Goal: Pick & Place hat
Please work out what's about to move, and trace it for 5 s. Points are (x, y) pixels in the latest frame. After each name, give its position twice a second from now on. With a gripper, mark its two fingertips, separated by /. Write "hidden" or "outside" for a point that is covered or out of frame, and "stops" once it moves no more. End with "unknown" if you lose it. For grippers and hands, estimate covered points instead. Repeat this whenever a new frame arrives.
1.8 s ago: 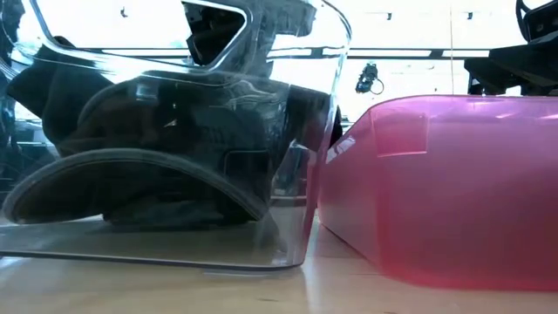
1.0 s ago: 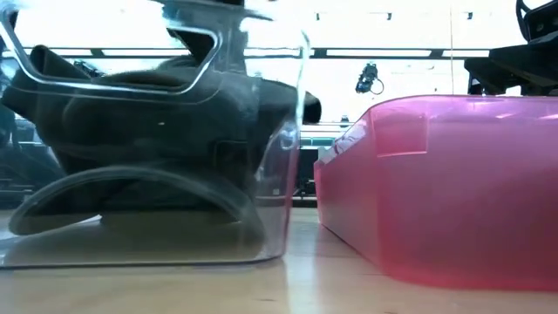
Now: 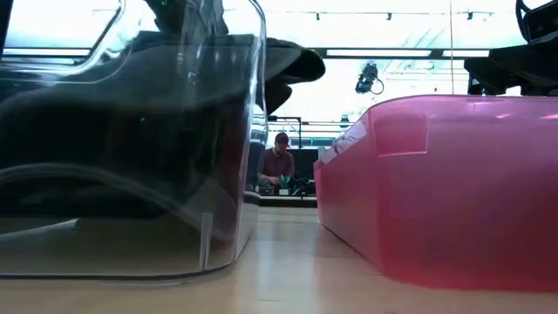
clear plastic bin: (126, 144) (148, 152) (157, 153) stops
dark gray baseball cap: (150, 101) (176, 99) (185, 99) stops
black baseball cap: (112, 188) (133, 188) (143, 188) stops
robot's left gripper: (225, 69)/(217, 55) (261, 67)/(254, 54) (268, 57)/(260, 45) outside (213, 27)/(212, 22) (183, 63)/(180, 59) (175, 83)/(172, 78) (162, 79)/(157, 74) (154, 82)/(147, 80) (156, 90)/(149, 88) (157, 88)/(150, 86)

